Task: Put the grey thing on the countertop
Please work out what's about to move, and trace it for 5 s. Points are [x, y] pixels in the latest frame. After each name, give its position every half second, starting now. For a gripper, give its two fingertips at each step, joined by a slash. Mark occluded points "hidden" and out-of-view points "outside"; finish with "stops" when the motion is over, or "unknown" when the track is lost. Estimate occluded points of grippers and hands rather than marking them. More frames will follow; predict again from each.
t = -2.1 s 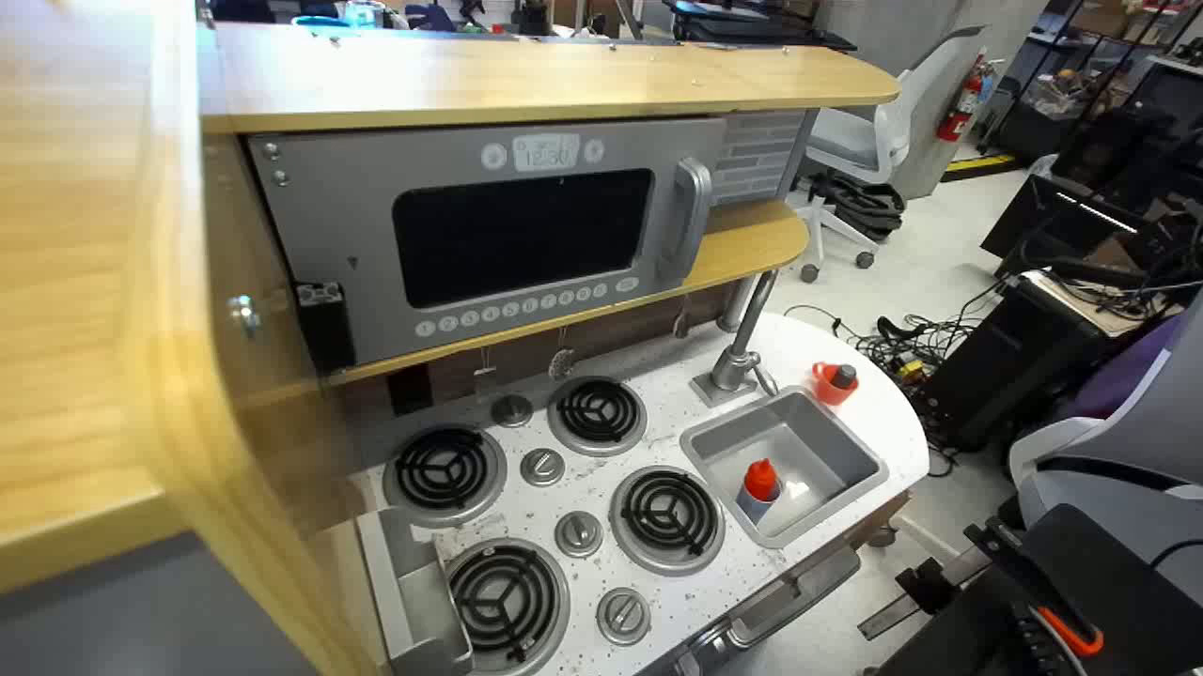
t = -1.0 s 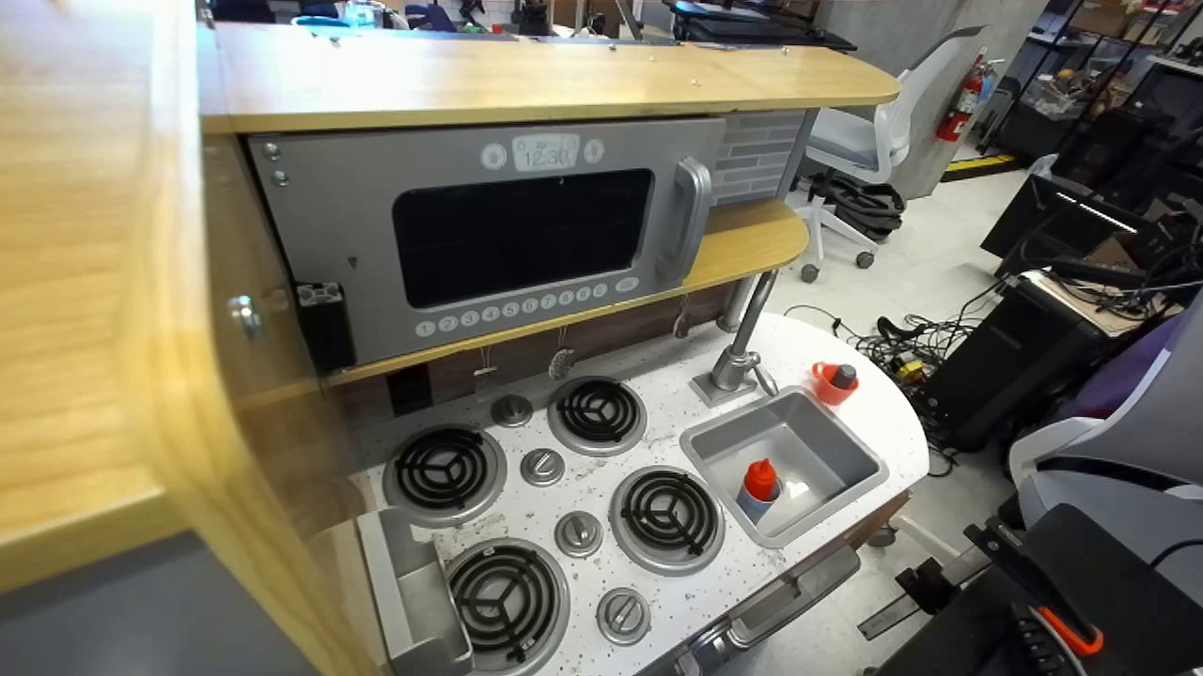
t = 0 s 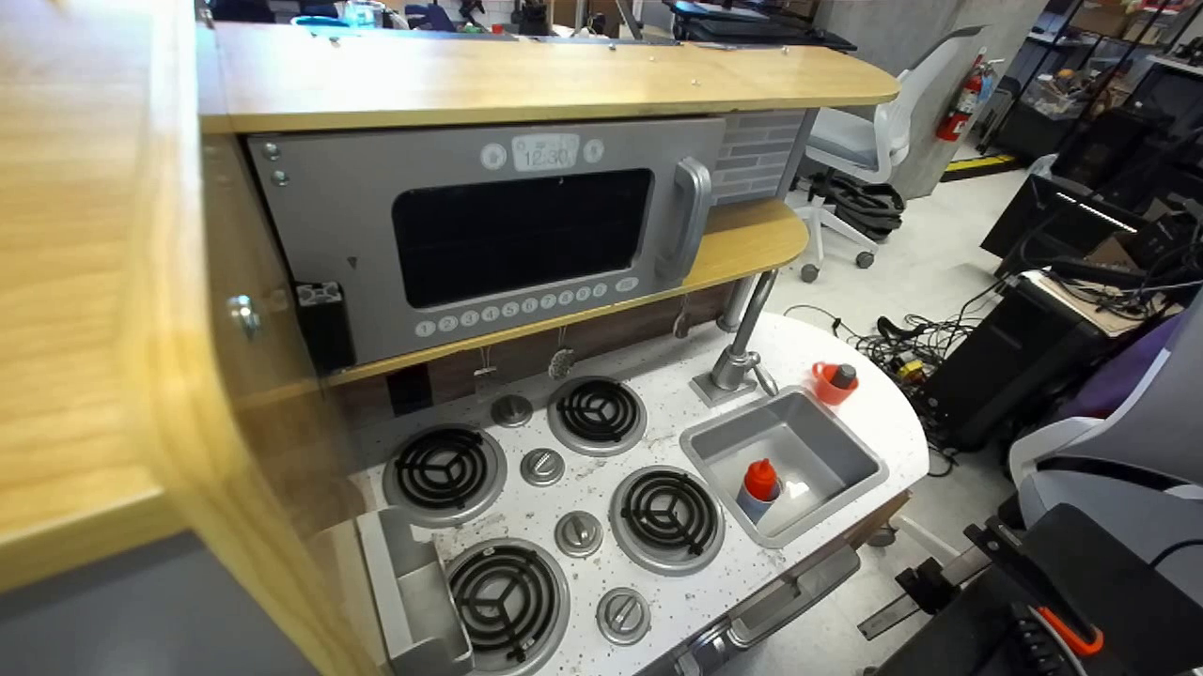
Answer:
gripper: outside [1201, 297]/[1140, 325] [1027, 348]/[975, 379] [961, 348]/[914, 375] [951, 344]/[904, 366] [929, 354]/[884, 374] [913, 350]/[869, 369] [895, 355]/[854, 376] [874, 353]/[839, 375] [869, 362]/[837, 384] [855, 365]/[832, 381]

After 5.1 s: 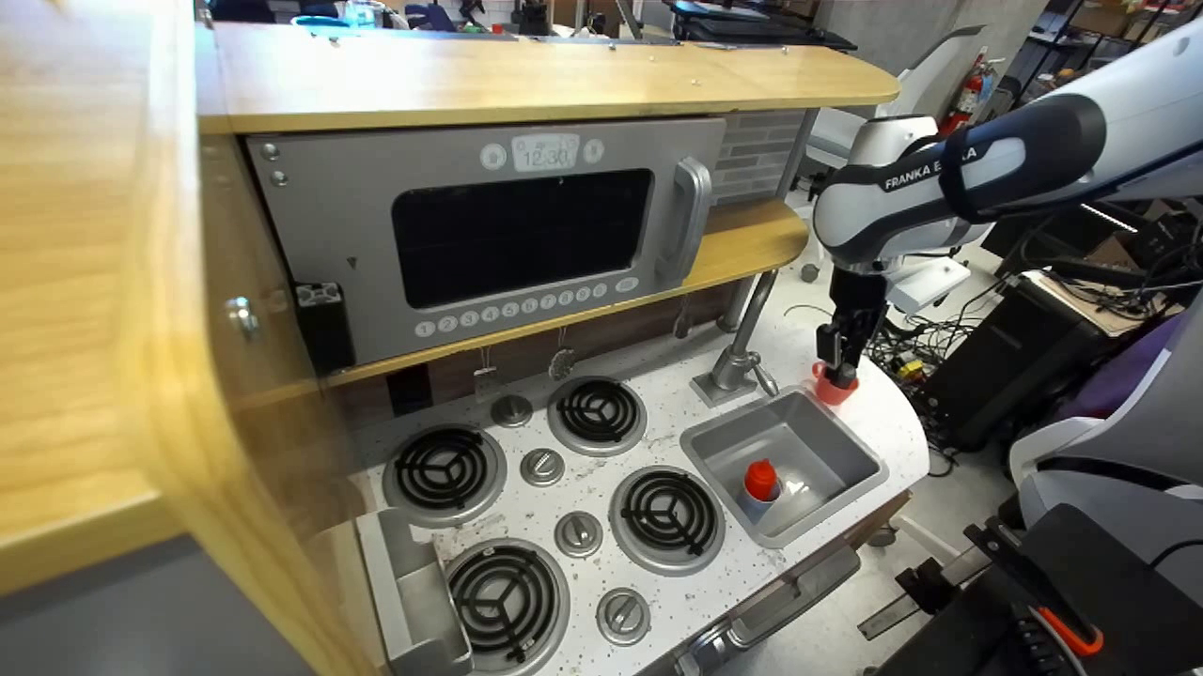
dark grey cylinder: [840, 377] [842, 373] [852, 370] [882, 352] [914, 369] [943, 397] [938, 430] [925, 441] [898, 438] stops
gripper: [852, 367]/[834, 379] [850, 361]/[839, 368] [859, 355]/[848, 361] [891, 334]/[878, 339] [945, 345]/[931, 350] [955, 381]/[941, 386] [949, 415]/[935, 421] [936, 426]/[922, 432] [907, 421]/[894, 428] [913, 422]/[888, 437] [953, 387]/[916, 412]

